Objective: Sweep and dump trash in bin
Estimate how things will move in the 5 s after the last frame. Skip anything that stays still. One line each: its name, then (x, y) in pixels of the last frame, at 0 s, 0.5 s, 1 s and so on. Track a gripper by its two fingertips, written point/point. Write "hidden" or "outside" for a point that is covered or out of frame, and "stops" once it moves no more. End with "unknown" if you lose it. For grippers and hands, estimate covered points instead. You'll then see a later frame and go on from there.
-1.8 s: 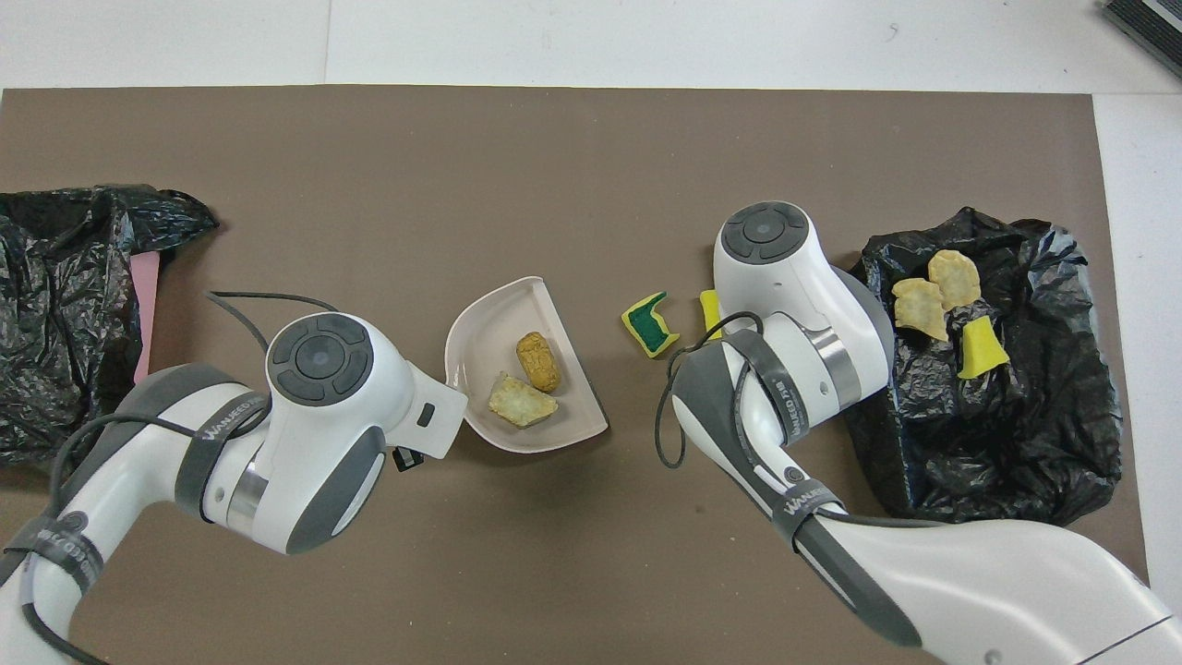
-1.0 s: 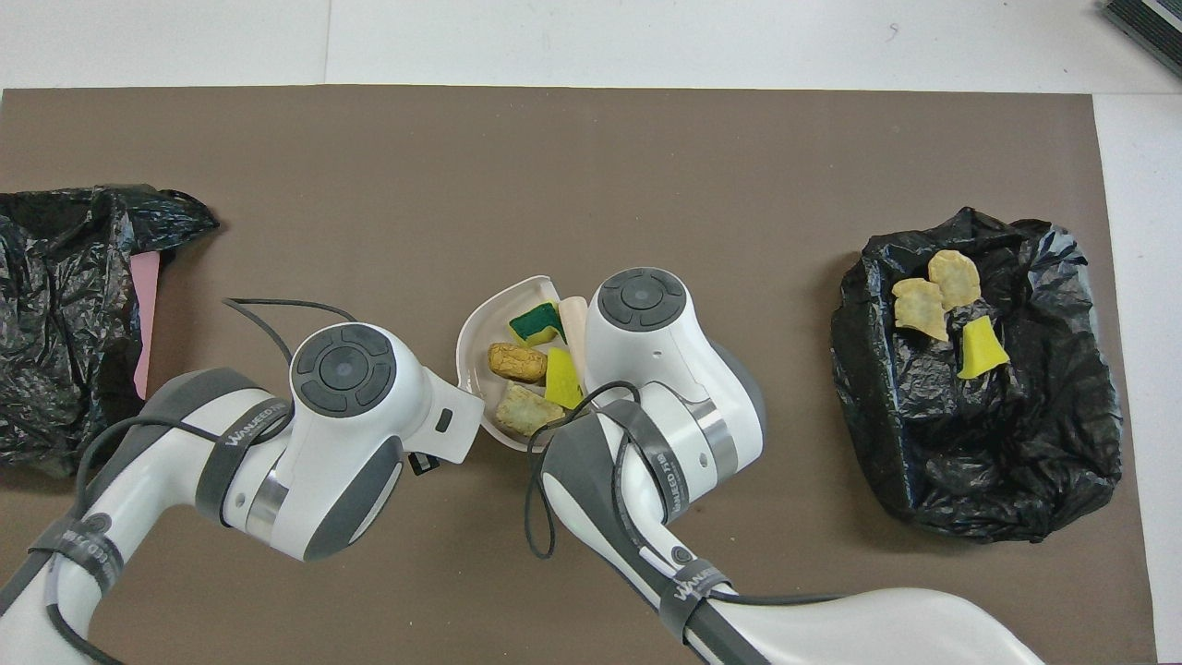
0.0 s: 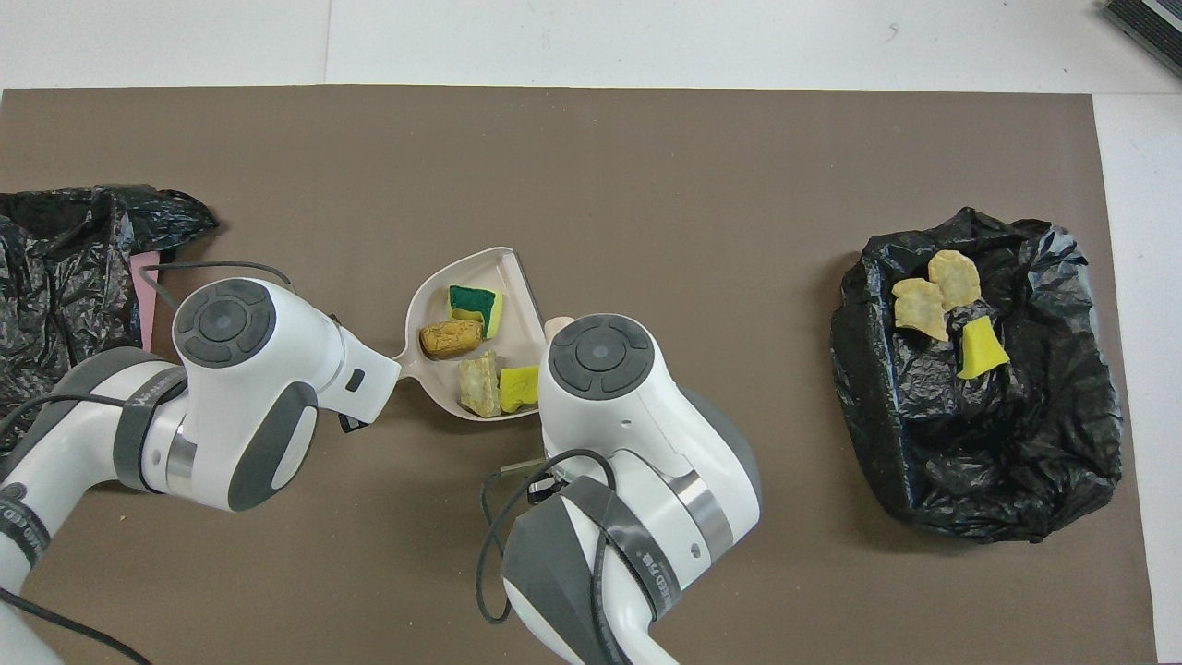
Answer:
beige dustpan: (460, 340) (429, 314) (381, 292) (280, 288) (137, 311) (36, 327) (7, 310) (2, 281) hidden hidden (41, 269)
beige hand brush: (571, 392) (576, 436) (571, 498) (556, 560) (556, 572) stops
green and yellow sponge piece: (475, 308) (447, 282) (407, 259) (321, 252) (180, 273) (58, 288) (7, 271) (64, 263) (77, 256) stops
yellow sponge piece: (521, 386) (490, 362) (443, 344) (345, 347) (196, 374) (76, 390) (18, 375) (52, 371) (19, 366) (30, 360) (44, 355)
brown nugget: (451, 336) (418, 308) (373, 284) (279, 275) (132, 294) (26, 318) hidden (35, 308) stops
pale food chunk: (478, 384) (444, 358) (395, 337) (295, 338) (142, 363) (39, 386) hidden (17, 362) hidden hidden hidden
robot's left gripper: (363, 390)/(356, 368) (341, 368)/(335, 346) (270, 319)/(268, 296) (157, 297)/(159, 271) outside/(0, 293) outside outside outside outside outside outside
robot's right gripper: (602, 500)/(582, 504) (617, 518)/(597, 521) (591, 600)/(571, 601) (568, 663)/(547, 663) outside outside (570, 659)/(535, 660) (585, 604)/(522, 599) (718, 463)/(635, 438) (941, 362)/(843, 341) (1018, 343)/(912, 322)

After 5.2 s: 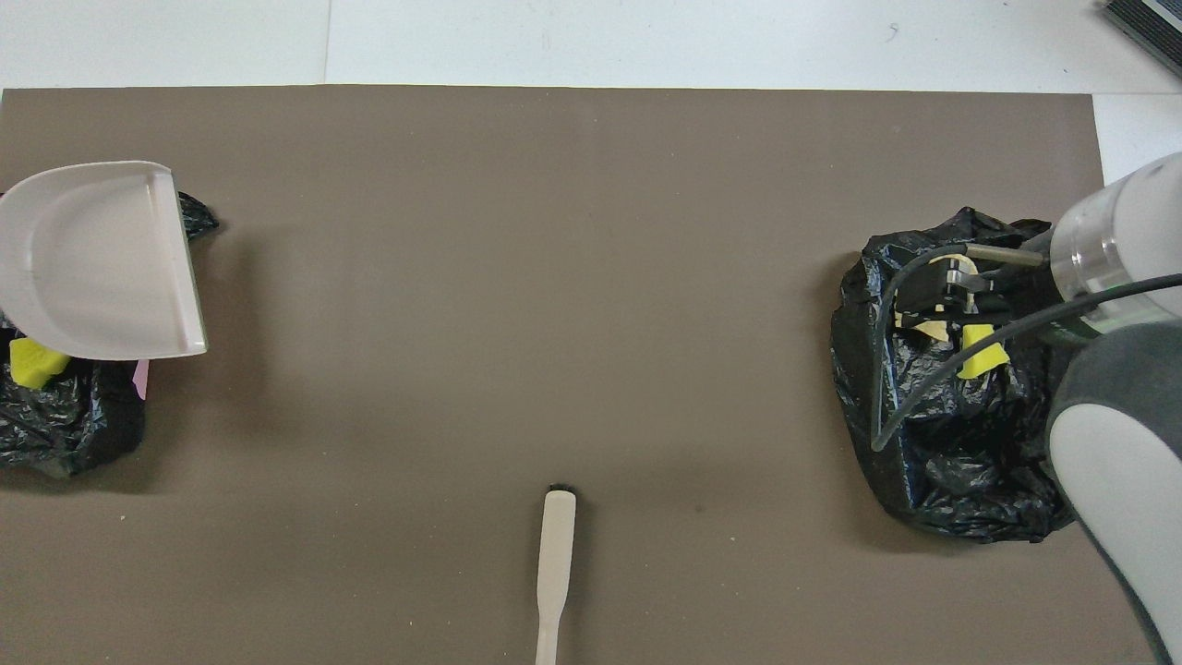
beige dustpan: (85, 264) (250, 282) (382, 292) (465, 297) (533, 322) (558, 345) stops
robot's left gripper: outside (124, 346)/(111, 322) (298, 379)/(279, 364) (426, 390)/(403, 382) (532, 413)/(508, 411) (575, 425)/(533, 425) (521, 365)/(452, 376) (424, 306)/(354, 315) (301, 274)/(225, 276) (198, 280)/(108, 279) (141, 300)/(40, 299)
robot's right gripper: (1015, 336)/(910, 316) (1027, 332)/(921, 314) (1052, 326)/(946, 309) (1065, 323)/(959, 310) (1073, 323)/(968, 320) (1067, 332)/(962, 329) (1071, 344)/(965, 339) (1074, 344)/(967, 338) (1077, 342)/(971, 337) stops

